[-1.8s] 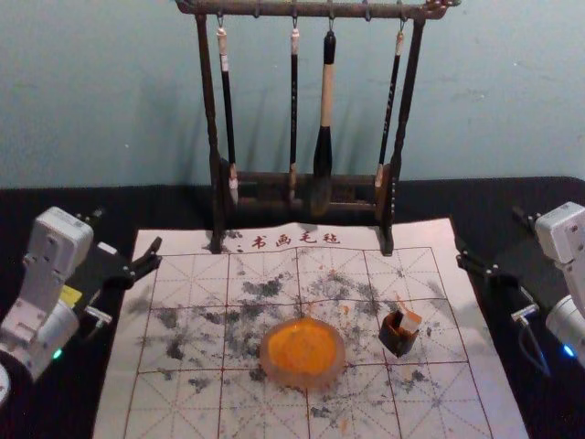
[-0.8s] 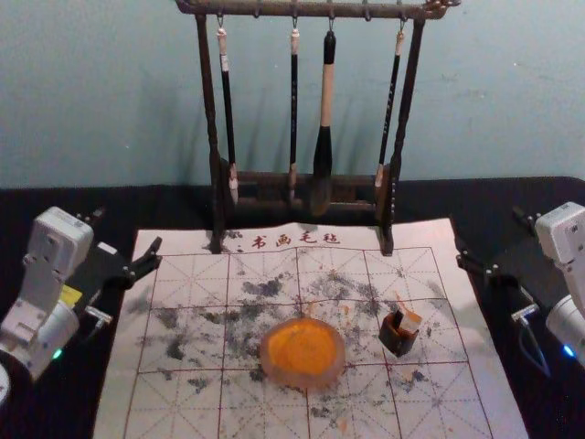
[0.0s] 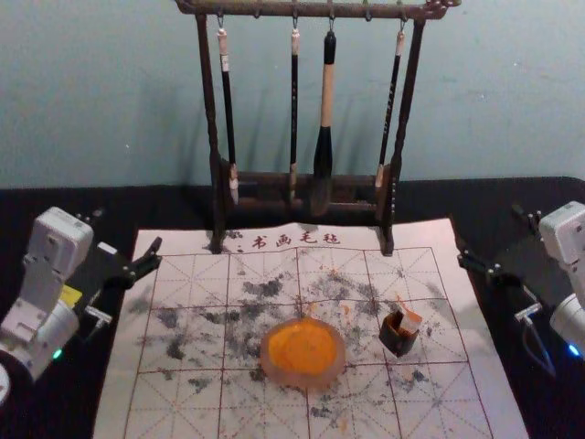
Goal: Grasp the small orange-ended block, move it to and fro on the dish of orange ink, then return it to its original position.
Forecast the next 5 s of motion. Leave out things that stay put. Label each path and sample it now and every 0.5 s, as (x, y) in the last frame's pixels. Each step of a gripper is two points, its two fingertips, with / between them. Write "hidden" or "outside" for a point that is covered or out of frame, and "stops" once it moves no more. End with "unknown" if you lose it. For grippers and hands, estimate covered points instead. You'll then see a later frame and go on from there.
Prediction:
robot's right gripper: (461, 237)/(514, 206) (457, 265)/(506, 225) (420, 332)/(458, 284) (406, 349)/(441, 301) (403, 337)/(436, 293) (399, 338)/(430, 295) (399, 337)/(430, 294) (400, 333)/(427, 298) (408, 323)/(420, 307) (415, 319)/(418, 313) (414, 320)/(417, 315)

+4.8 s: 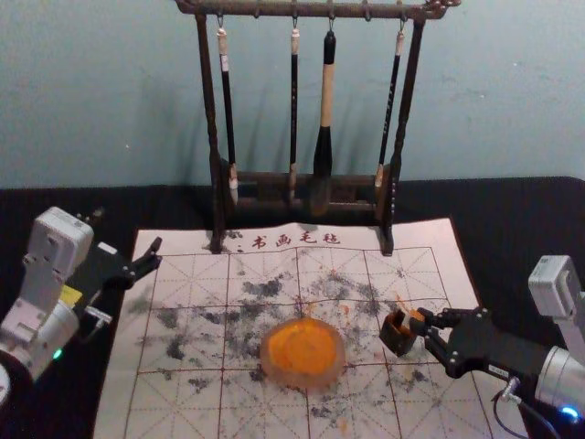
small orange-ended block: (409, 325) (409, 322) (415, 312) (404, 303) (388, 294) (353, 310) (326, 342) (314, 350) (318, 344) (322, 337) (327, 343)
robot's right gripper: (415, 319)/(418, 314) (415, 316)/(418, 311) (423, 303)/(427, 298) (426, 292)/(430, 287) (409, 277)/(413, 271) (357, 303)/(361, 297) (331, 334)/(334, 328) (314, 340)/(317, 333) (311, 329)/(314, 322) (326, 326)/(329, 319) (333, 335)/(336, 329)

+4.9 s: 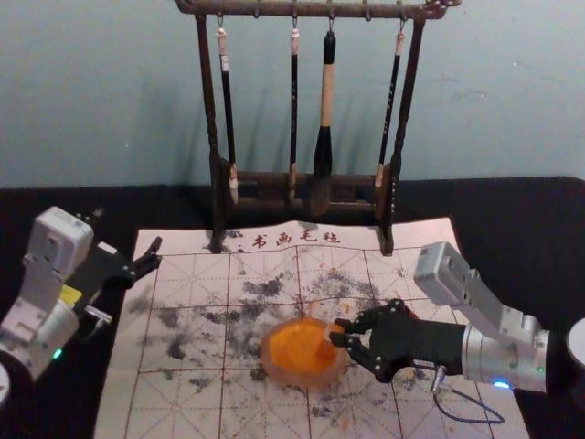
small orange-ended block: (329, 342) (319, 347) (318, 342) (323, 332) (321, 344) (312, 349) (312, 334) (323, 330) (321, 344) (310, 345) (313, 332)
robot's right gripper: (334, 333)/(336, 327) (323, 340)/(326, 333) (316, 331)/(318, 325) (326, 320)/(328, 313) (327, 337)/(329, 330) (311, 344)/(313, 336) (311, 324)/(313, 317) (326, 320)/(329, 313) (324, 337)/(326, 330) (311, 337)/(313, 330) (310, 321)/(313, 315)

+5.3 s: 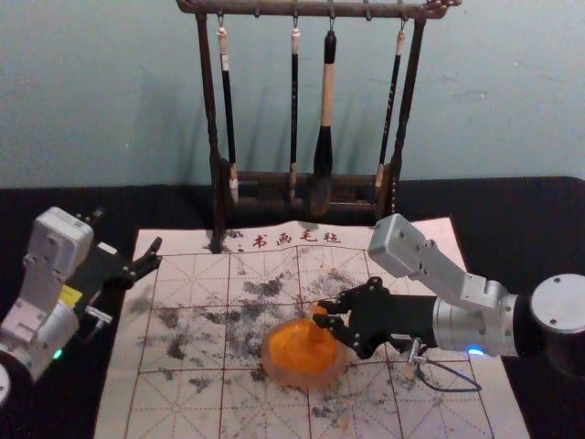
small orange-ended block: (316, 323) (336, 298) (384, 274) (413, 282) (421, 300) (419, 305) (416, 310) (409, 316) (402, 322) stops
robot's right gripper: (318, 313)/(320, 307) (339, 288)/(342, 282) (395, 260)/(399, 254) (421, 274)/(426, 268) (428, 292)/(432, 286) (425, 299)/(430, 293) (421, 302)/(425, 297) (412, 307)/(416, 302) (405, 315)/(409, 310) stops

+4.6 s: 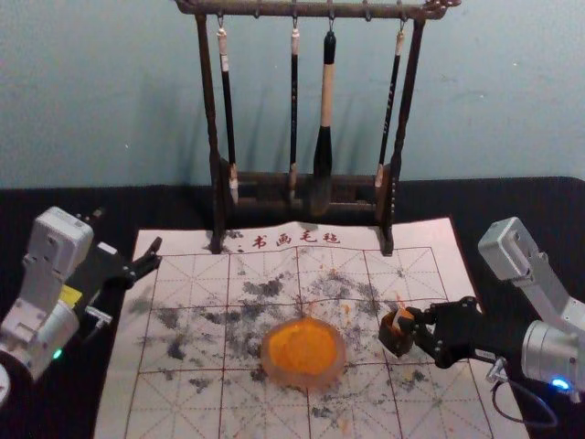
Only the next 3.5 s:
robot's right gripper: (404, 319)/(407, 314) (404, 319)/(408, 314) (402, 322)/(409, 313) (392, 332)/(414, 302) (388, 339)/(420, 296) (404, 265)/(447, 230) (458, 256)/(512, 235) (458, 281)/(511, 261)

